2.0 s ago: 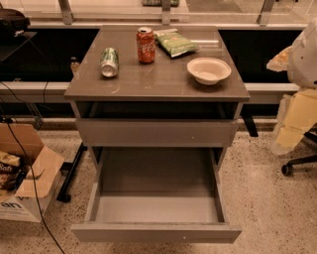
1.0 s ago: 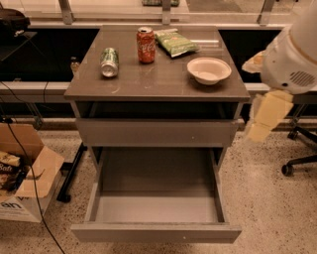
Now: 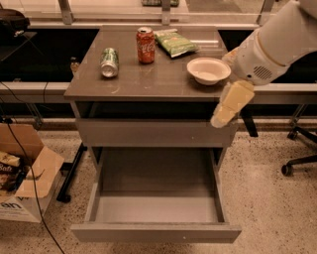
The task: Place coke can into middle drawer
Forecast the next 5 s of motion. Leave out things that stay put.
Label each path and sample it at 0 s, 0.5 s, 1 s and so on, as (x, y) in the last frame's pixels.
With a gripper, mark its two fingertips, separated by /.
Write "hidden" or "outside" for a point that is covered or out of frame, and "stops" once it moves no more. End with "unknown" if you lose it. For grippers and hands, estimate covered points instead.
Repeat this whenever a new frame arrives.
robot gripper: (215, 124)/(222, 60) (197, 109)/(212, 51) (179, 95)/(197, 43) (166, 83)/(184, 37) (162, 79)/(183, 34) (157, 74)/(180, 31) (149, 66)/(174, 27) (143, 61)/(167, 25) (135, 58)/(159, 23) (131, 55)/(154, 23) (128, 52)/(151, 23)

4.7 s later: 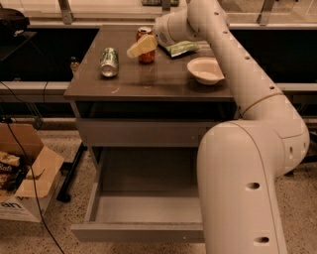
red coke can: (146, 45) (146, 45) (146, 45) (146, 45) (146, 43) (146, 40) (153, 33) (167, 22) (174, 32) (176, 51) (178, 66)
robot gripper: (129, 54)/(153, 22) (127, 52)/(150, 23) (128, 50)/(148, 25) (130, 48)/(145, 29) (133, 45)/(143, 30) (137, 40)/(142, 30) (144, 33)/(149, 24) (157, 23)/(162, 12) (164, 33)/(169, 20) (166, 53)/(171, 39) (168, 68)/(173, 54)

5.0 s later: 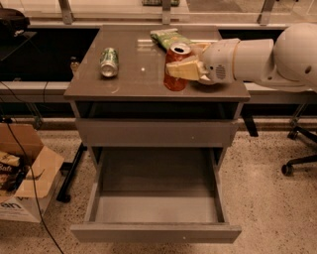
red coke can: (178, 66) (177, 92) (177, 118) (178, 130) (180, 139) (179, 149) (178, 159) (177, 170) (177, 179) (178, 187) (180, 189)
robot gripper: (168, 68)/(173, 54) (168, 94)/(173, 80) (167, 119)/(173, 105) (168, 131)/(174, 120) (171, 139)/(178, 129) (170, 150)/(176, 140) (169, 160)/(174, 150) (168, 170)/(173, 161) (169, 180)/(175, 171) (170, 187)/(176, 178) (172, 188)/(179, 180)

